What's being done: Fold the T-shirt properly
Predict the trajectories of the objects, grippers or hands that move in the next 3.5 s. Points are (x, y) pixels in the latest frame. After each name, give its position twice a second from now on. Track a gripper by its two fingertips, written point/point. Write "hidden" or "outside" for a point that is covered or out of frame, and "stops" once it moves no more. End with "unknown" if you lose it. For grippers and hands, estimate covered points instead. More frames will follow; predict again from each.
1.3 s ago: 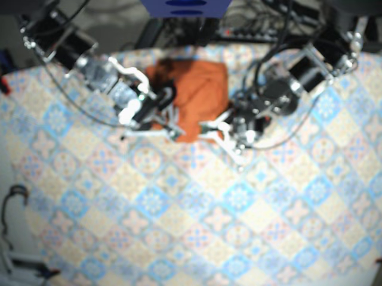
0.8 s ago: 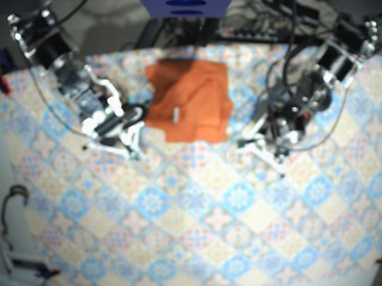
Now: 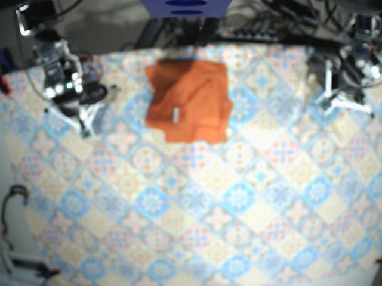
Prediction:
robot's left gripper: (345, 99)/(342, 95) (359, 67)/(355, 64) (366, 38)/(351, 30) (346, 11)/(332, 8) (323, 14)/(310, 14) (277, 27)/(264, 26) (243, 29)/(229, 28) (240, 31)/(226, 30)
robot's right gripper: (95, 99)/(84, 102) (84, 69)/(74, 70) (48, 45)/(39, 43) (59, 24)/(50, 23) (92, 21)/(84, 19) (114, 4)/(106, 2) (132, 1)/outside (155, 20)/(147, 17)

